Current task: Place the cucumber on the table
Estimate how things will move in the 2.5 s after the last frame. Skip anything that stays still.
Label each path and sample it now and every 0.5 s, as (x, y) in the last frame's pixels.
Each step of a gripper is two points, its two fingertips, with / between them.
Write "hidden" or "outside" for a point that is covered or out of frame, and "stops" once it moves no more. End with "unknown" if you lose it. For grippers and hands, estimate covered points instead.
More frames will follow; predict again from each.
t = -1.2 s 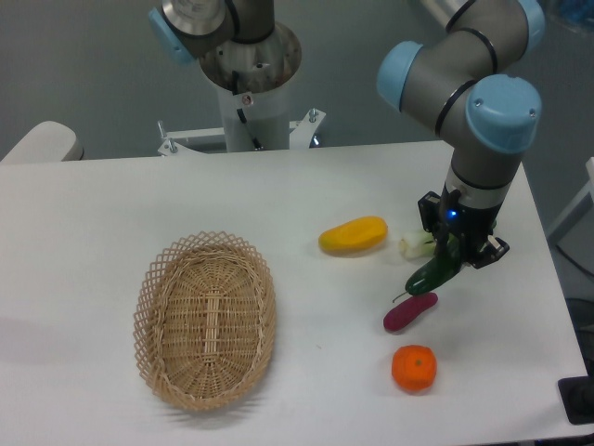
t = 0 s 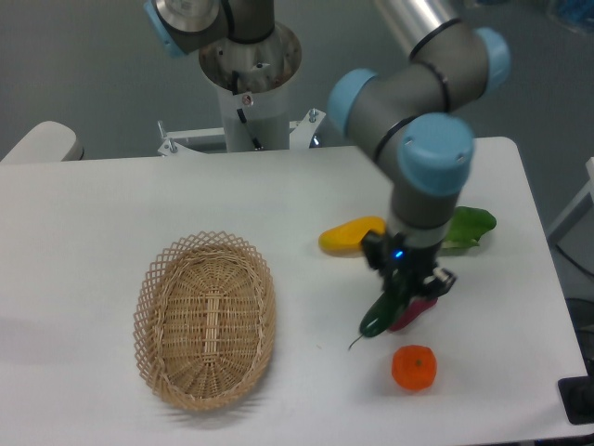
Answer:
dark green cucumber: (395, 296) (348, 348) (327, 367) stops
gripper: (406, 293)/(397, 288) (344, 353)/(333, 350) (335, 369)/(325, 365) (328, 362)/(317, 359) (371, 371)/(319, 354) (455, 331)/(402, 305)

